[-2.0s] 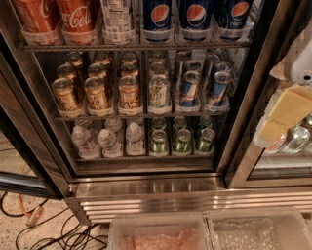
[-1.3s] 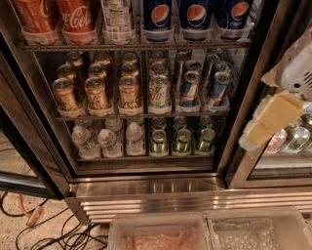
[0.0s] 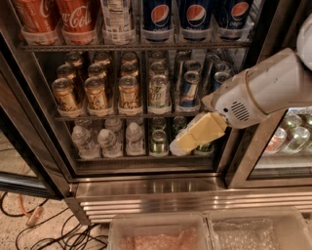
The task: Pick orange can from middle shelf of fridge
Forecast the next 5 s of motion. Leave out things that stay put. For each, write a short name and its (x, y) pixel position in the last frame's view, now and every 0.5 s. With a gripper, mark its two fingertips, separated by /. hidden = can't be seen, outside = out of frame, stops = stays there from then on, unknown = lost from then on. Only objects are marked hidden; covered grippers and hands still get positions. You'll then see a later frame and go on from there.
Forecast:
robot gripper with yellow fingers: (173, 151)/(202, 100) (152, 161)/(185, 113) (132, 170)/(168, 127) (115, 172)/(156, 134) (112, 160)/(157, 125) (110, 151)/(158, 119) (106, 148)/(156, 119) (99, 139)/(152, 114) (92, 133)/(147, 108) (87, 130)/(144, 106) (86, 128)/(146, 107)

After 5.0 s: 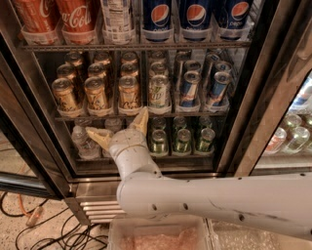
robot gripper with yellow fingers: (86, 128)/(146, 107) (88, 125)/(148, 106) (87, 124)/(148, 106) (97, 117)/(138, 105) (103, 111)/(137, 102) (106, 106)/(141, 98) (110, 102)/(144, 94) (112, 97)/(144, 91) (115, 94)/(143, 88) (116, 92)/(141, 87) (117, 91)/(141, 87)

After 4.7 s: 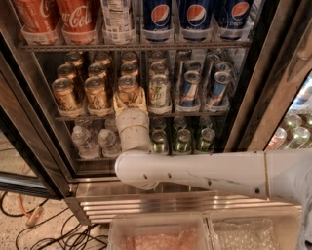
orange LaCroix can: (129, 93) (129, 92) (127, 87) (126, 77) (127, 72) (128, 71) (127, 70) (126, 71) (125, 73) (123, 75) (121, 79)
robot gripper with yellow fingers: (117, 91)/(141, 87) (117, 91)/(141, 87) (115, 86)/(139, 82) (113, 76)/(139, 71) (112, 72)/(140, 67) (113, 70)/(142, 65) (111, 70)/(141, 64) (109, 71)/(140, 65) (108, 73)/(139, 66) (106, 75)/(138, 68) (104, 79)/(135, 71)

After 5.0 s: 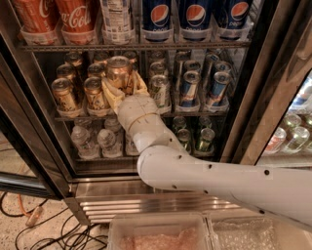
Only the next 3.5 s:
orange LaCroix can: (121, 79) (111, 88) (102, 97) (96, 104) (96, 104) hidden hidden hidden
robot gripper with yellow fingers: (104, 79)/(135, 71) (92, 88)/(127, 79) (80, 97)/(118, 87) (73, 103)/(113, 92) (73, 103)/(113, 92) (62, 109)/(121, 91) (51, 115)/(129, 90) (44, 119)/(134, 90)

